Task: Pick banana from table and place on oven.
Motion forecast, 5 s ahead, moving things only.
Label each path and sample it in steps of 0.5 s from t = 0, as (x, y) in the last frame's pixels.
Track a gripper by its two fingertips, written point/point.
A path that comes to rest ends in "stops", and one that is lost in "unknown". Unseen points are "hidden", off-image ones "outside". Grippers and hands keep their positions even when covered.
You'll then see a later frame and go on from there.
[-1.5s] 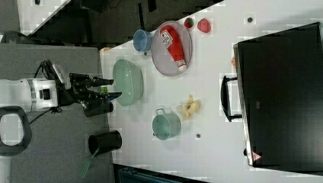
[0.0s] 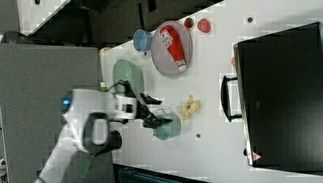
yellow plush peeled banana: (190, 108) (188, 107) (186, 107) (184, 104) (182, 100) (147, 94) (127, 90) (175, 94) (223, 98) (261, 101) (259, 102)
black two-finger robot gripper: (161, 102)/(172, 120) (172, 105)/(181, 121) (182, 108)/(191, 121) (182, 105)/(190, 116) (179, 102)/(186, 108) (143, 96)/(153, 103) (123, 93)/(134, 101) (171, 96)/(183, 107) (218, 99)/(232, 112) (247, 100)/(263, 117) (201, 96)/(226, 117)

